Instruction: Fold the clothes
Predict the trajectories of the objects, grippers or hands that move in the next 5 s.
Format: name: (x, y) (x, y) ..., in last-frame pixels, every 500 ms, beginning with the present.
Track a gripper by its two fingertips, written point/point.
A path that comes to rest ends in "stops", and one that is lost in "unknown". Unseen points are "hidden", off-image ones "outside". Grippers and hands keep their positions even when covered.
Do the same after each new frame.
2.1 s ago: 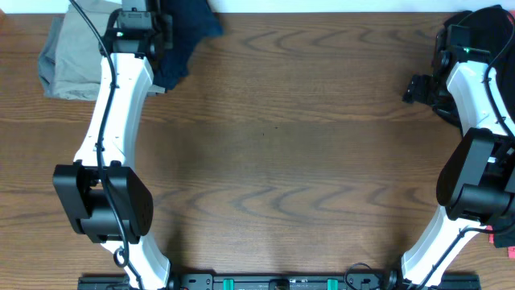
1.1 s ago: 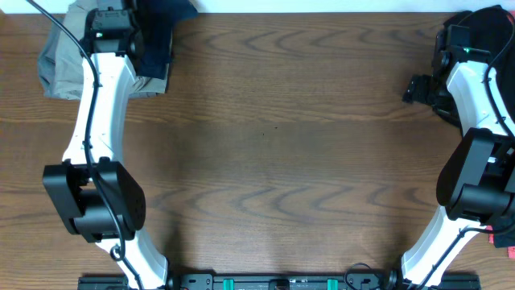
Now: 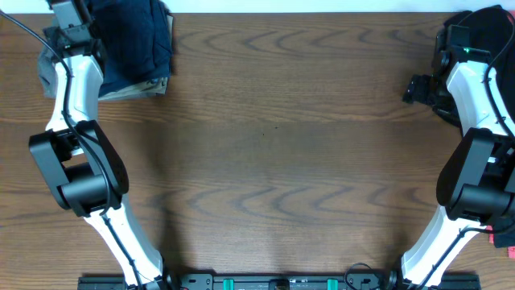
robot's left gripper: (53, 30)/(82, 23) (82, 45)/(91, 42) (79, 75)/(86, 72) (79, 75)/(79, 75) (86, 36)/(87, 36) (103, 68)/(104, 68) (58, 86)/(88, 70) (122, 188)/(161, 170) (134, 219)/(175, 202) (137, 203)/(179, 195) (153, 159)/(198, 175)

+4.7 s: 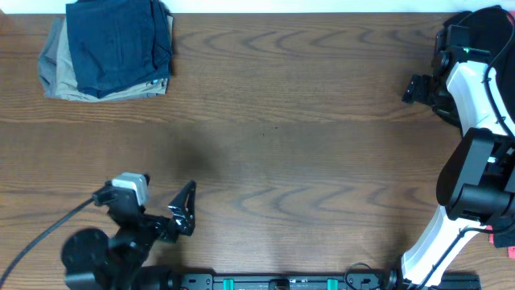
robot's left gripper: (149, 176)/(193, 184) (153, 159)/(196, 171) (140, 159)/(182, 161) (123, 167)/(164, 160) stops
robot's right gripper: (415, 99)/(452, 114) (415, 99)/(452, 114) (415, 99)/(452, 114) (415, 99)/(452, 114) (415, 99)/(452, 114) (414, 99)/(451, 114) (415, 88)/(454, 103) (415, 48)/(472, 65) (431, 114)/(484, 129) (387, 146)/(428, 150) (384, 154)/(421, 159)

